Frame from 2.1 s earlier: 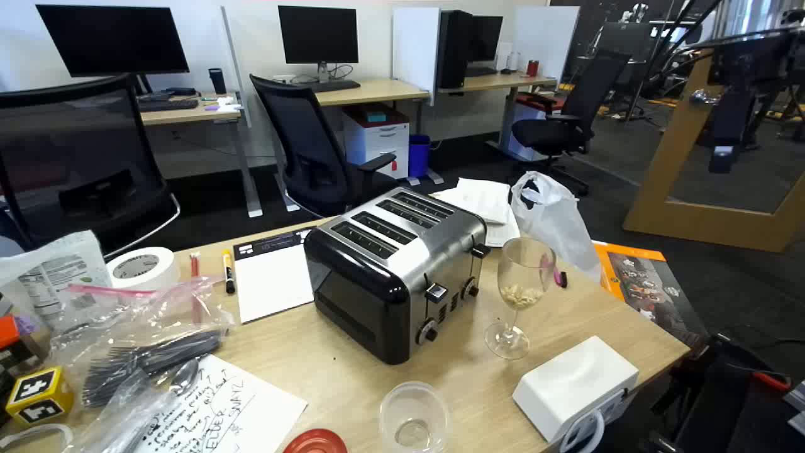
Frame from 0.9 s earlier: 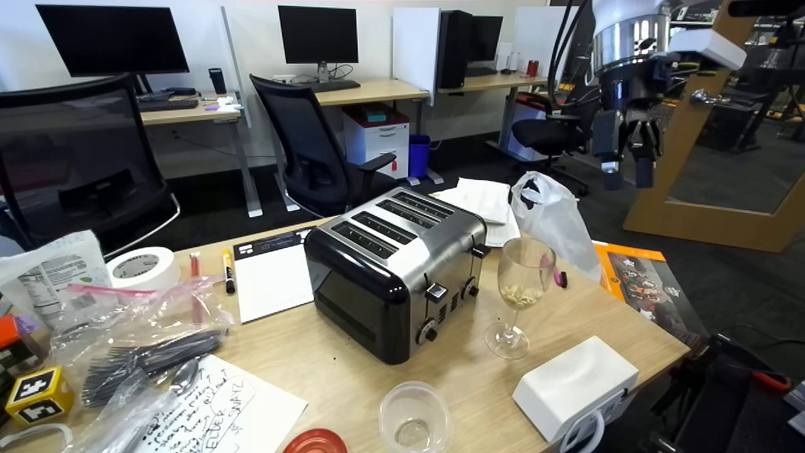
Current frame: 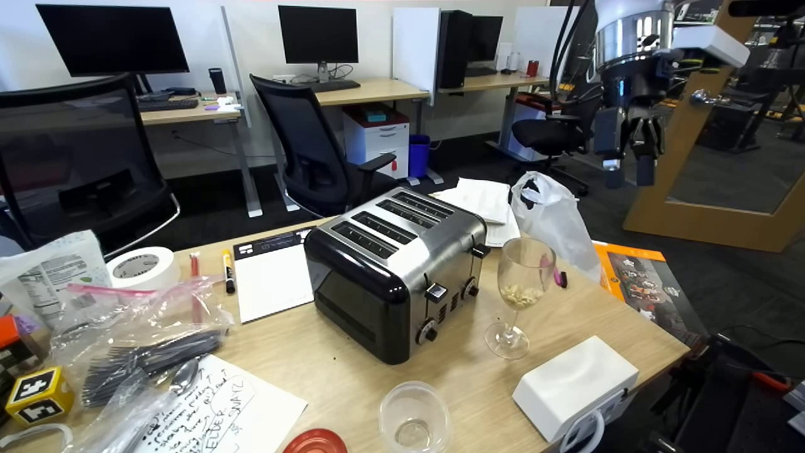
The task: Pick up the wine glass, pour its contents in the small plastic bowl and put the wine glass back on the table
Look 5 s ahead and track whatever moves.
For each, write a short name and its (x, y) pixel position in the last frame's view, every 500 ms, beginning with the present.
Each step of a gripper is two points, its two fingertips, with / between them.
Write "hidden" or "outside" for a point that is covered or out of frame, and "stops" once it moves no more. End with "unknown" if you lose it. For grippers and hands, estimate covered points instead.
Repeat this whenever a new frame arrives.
gripper: (644, 184)/(617, 187) (644, 184)/(617, 187) (644, 184)/(617, 187) (644, 184)/(617, 187) (644, 184)/(617, 187) (644, 185)/(616, 188) (624, 202)/(579, 195) (577, 238)/(524, 223) (567, 253)/(515, 237) (569, 273)/(517, 259) (564, 292)/(512, 280)

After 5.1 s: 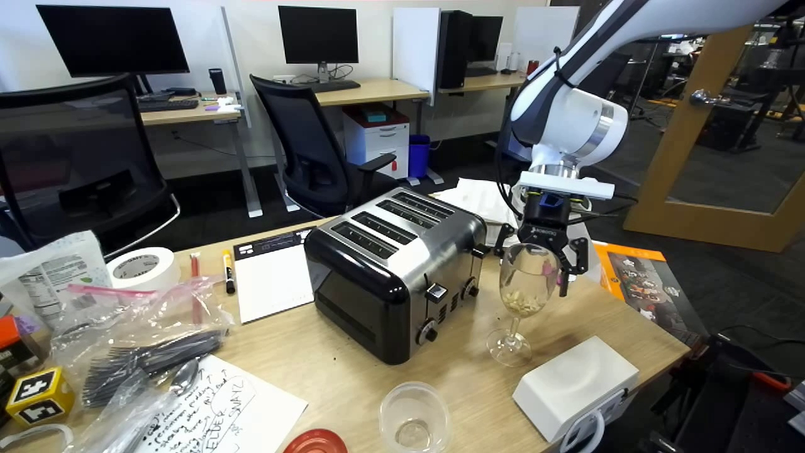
clear wine glass: (523, 299) (523, 299) (523, 299) (522, 299) (519, 298) (516, 297) (511, 293) (515, 282) (524, 259) (529, 245) (523, 247)
pile of pale nuts: (522, 302) (522, 302) (522, 302) (521, 302) (518, 301) (515, 300) (511, 295) (515, 284) (523, 263) (528, 252) (522, 255)
gripper: (560, 294)/(508, 282) (555, 305)/(502, 295) (553, 314)/(499, 302) (537, 329)/(485, 312) (526, 329)/(483, 312) (515, 324)/(497, 317) (510, 321)/(502, 318) (515, 311)/(508, 308) (519, 284)/(511, 280) (524, 271)/(516, 268) (517, 276)/(508, 274)

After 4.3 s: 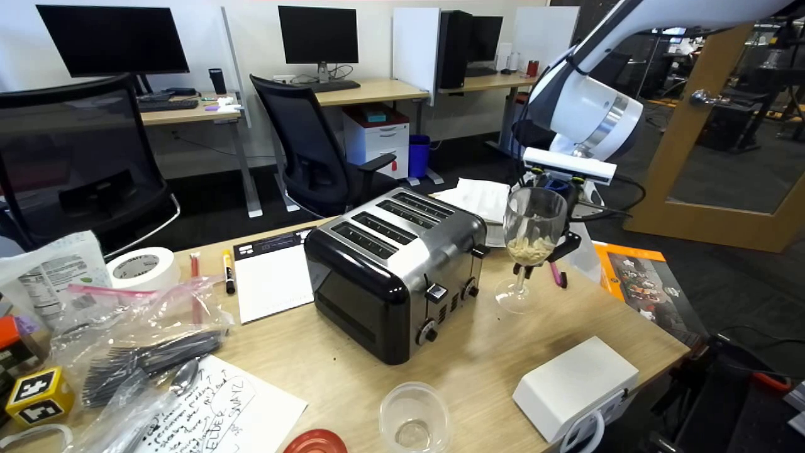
clear wine glass: (531, 244) (525, 246) (519, 248) (514, 256) (508, 264) (488, 282) (490, 311) (487, 323) (480, 325) (473, 327) (472, 327)
pile of pale nuts: (530, 250) (524, 254) (518, 258) (515, 267) (511, 277) (491, 295) (488, 316) (482, 327) (477, 329) (471, 331) (470, 331)
gripper: (526, 275)/(518, 272) (517, 271)/(508, 269) (517, 280)/(508, 279) (517, 281)/(508, 279) (520, 298)/(510, 297) (506, 314)/(496, 312) (520, 329)/(510, 327) (518, 330)/(509, 328) (507, 324)/(498, 323) (504, 332)/(496, 331) (505, 332)/(496, 330)

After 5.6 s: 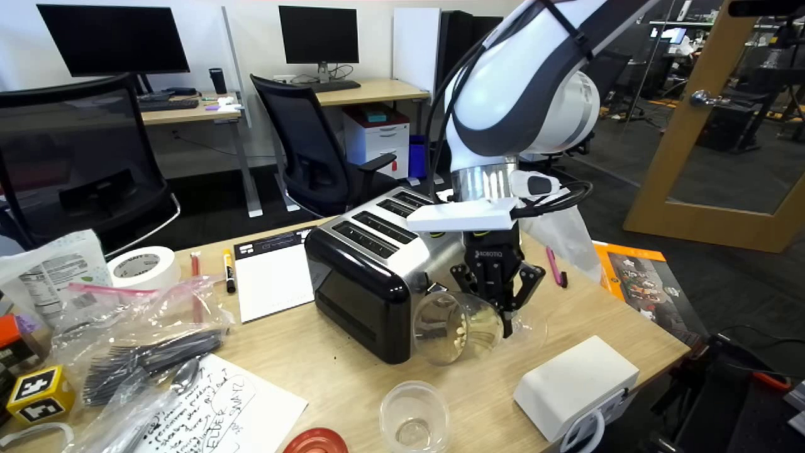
clear wine glass: (472, 327) (465, 335) (465, 340) (486, 346) (488, 342) (491, 347) (487, 344) (482, 341) stops
pile of pale nuts: (470, 331) (466, 337) (460, 344) (478, 350) (476, 349) (468, 363) (456, 371) (443, 379) (431, 392) (421, 413) (413, 427)
gripper: (505, 332)/(496, 331) (501, 341)/(493, 339) (501, 337)/(494, 333) (521, 339)/(514, 335) (525, 332)/(518, 327) (529, 326)/(521, 321) (523, 320)/(516, 315) (513, 323)/(506, 318) stops

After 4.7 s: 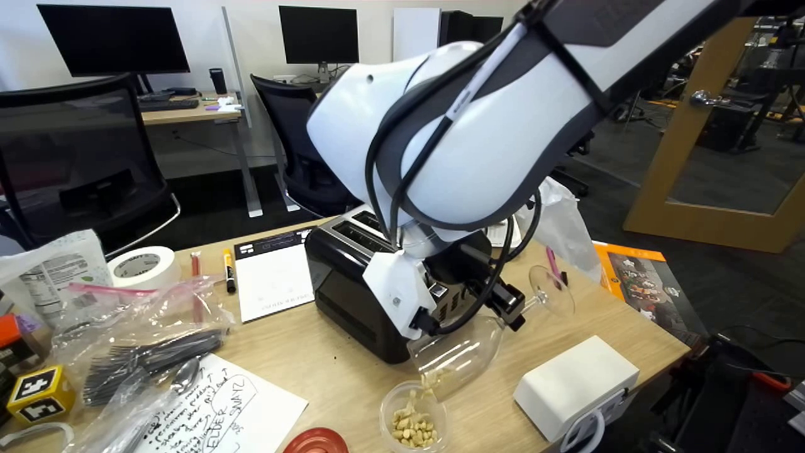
clear wine glass: (482, 338) (479, 338) (475, 338) (463, 322) (475, 317) (504, 288) (508, 259) (515, 247) (522, 238) (523, 227) (514, 219)
gripper: (516, 321)/(509, 316) (513, 322)/(506, 317) (510, 321)/(504, 316) (494, 312)/(488, 308) (511, 320)/(504, 317) (526, 308)/(518, 305) (520, 286)/(513, 282) (520, 282)/(514, 279) (529, 270)/(523, 267) (519, 252)/(516, 249) (508, 243)/(506, 240)

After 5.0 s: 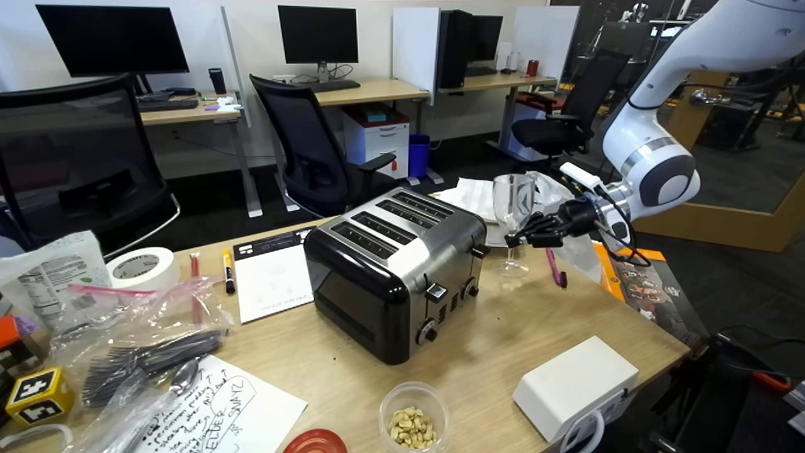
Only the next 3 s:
gripper: (508, 243)/(506, 240) (503, 247)/(502, 245) (499, 246)/(498, 243) (506, 262)/(501, 251) (520, 267)/(511, 248) (539, 278)/(526, 259) (564, 295)/(548, 277)

